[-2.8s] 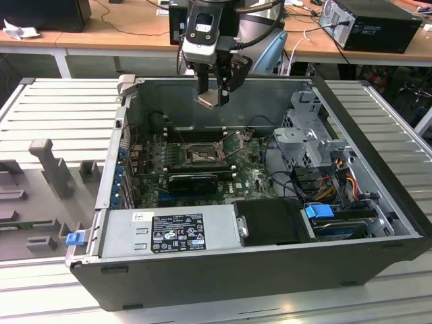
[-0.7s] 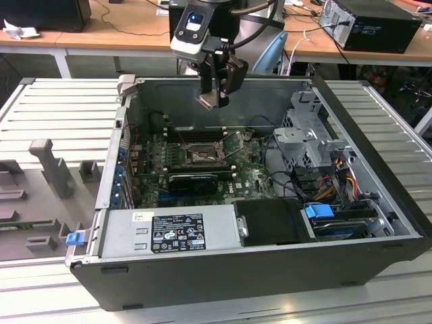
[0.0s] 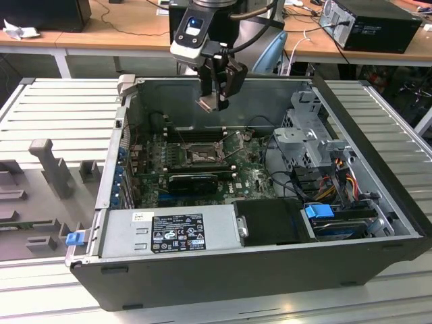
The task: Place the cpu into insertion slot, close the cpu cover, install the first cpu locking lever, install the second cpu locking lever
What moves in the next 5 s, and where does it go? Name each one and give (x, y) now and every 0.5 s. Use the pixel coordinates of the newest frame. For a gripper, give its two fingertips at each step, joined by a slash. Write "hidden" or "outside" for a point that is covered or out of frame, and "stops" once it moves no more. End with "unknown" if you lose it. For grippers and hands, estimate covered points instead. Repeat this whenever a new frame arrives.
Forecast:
gripper: (221, 110)/(207, 98) (221, 111)/(208, 98) (220, 111)/(209, 98) (220, 111)/(210, 99) (220, 112)/(211, 99) (219, 112)/(212, 99) (219, 113)/(212, 100) (218, 114)/(213, 101) (218, 115)/(215, 101) stops

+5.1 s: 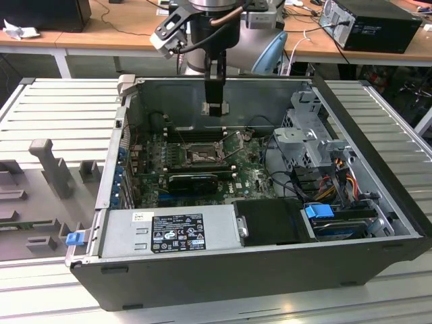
square silver cpu: (215, 109) (215, 109) (215, 109) (215, 111) (214, 113) (214, 116) (214, 120) (212, 124) (210, 128) (208, 133) (207, 137)
gripper: (216, 117)/(217, 103) (215, 118)/(218, 104) (214, 118)/(219, 104) (214, 119)/(219, 105) (213, 121)/(219, 108) (213, 125)/(218, 112) (214, 129)/(216, 115) (214, 133)/(214, 119) (210, 138)/(209, 124) (209, 143)/(207, 129) (208, 146)/(206, 132)

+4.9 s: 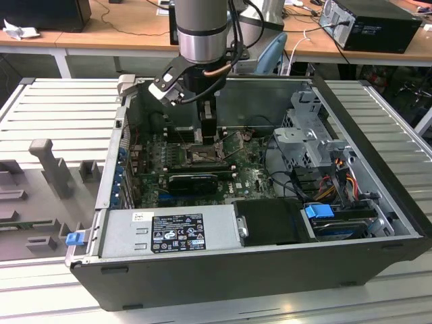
square silver cpu: (207, 136) (207, 140) (207, 143) (206, 145) (205, 147) (205, 149) (204, 151) stops
gripper: (208, 145)/(206, 131) (208, 149)/(206, 135) (208, 152)/(206, 138) (208, 154)/(206, 140) (208, 156)/(206, 143) (207, 158)/(206, 145) (206, 160)/(205, 146) (205, 162)/(203, 149) (205, 163)/(203, 149) (205, 163)/(203, 147) (205, 158)/(204, 147)

